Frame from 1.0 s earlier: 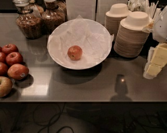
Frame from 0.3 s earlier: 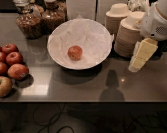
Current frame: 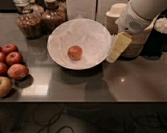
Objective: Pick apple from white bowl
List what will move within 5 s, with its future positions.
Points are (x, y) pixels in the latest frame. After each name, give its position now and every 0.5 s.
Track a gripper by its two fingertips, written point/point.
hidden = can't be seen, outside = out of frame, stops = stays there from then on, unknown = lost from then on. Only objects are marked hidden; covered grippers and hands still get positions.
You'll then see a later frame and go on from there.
robot gripper: (110, 61)/(116, 23) (93, 52)/(101, 17) (92, 53)/(99, 18) (91, 56)/(93, 21) (88, 58)/(88, 24) (85, 59)/(83, 27) (83, 60)/(80, 30) (80, 61)/(77, 33) (78, 63)/(73, 37) (78, 63)/(73, 40) (78, 64)/(73, 42)

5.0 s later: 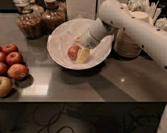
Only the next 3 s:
red apple: (75, 53) (75, 53) (75, 53) (75, 53) (74, 51) (74, 42) (75, 31)
robot gripper: (78, 64)/(73, 42) (74, 62)/(72, 46) (73, 61)/(72, 47) (73, 61)/(72, 47) (73, 59)/(72, 45) (72, 51)/(71, 35) (74, 41)/(72, 23)

